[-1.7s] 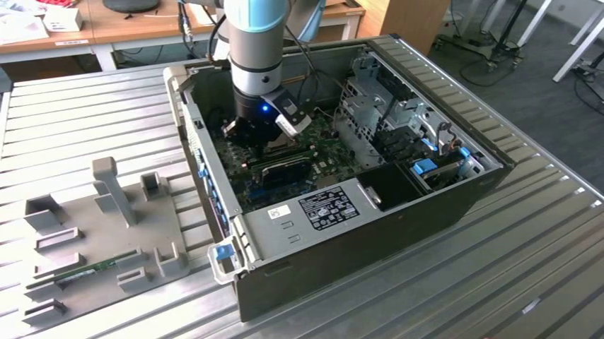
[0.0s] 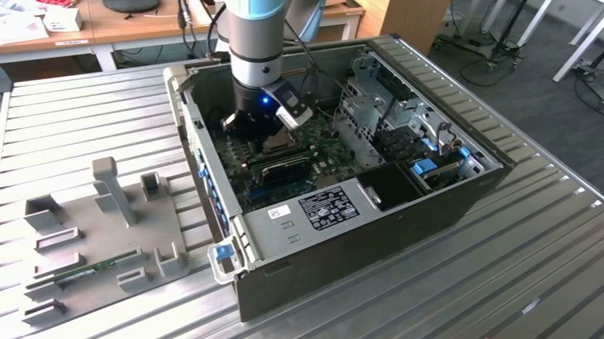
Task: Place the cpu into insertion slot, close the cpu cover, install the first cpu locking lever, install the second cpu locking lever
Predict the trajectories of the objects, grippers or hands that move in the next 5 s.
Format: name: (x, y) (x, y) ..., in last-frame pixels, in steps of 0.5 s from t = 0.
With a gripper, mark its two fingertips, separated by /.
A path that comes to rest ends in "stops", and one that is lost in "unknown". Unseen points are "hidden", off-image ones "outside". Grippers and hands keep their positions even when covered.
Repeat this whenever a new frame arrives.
gripper: (260, 151)/(260, 151) (260, 148)/(260, 148) (260, 144)/(260, 144) (260, 143)/(260, 143) (264, 142)/(264, 142) (269, 141)/(269, 141) (274, 139)/(274, 139) (280, 138)/(280, 138) (283, 137)/(283, 137) stops

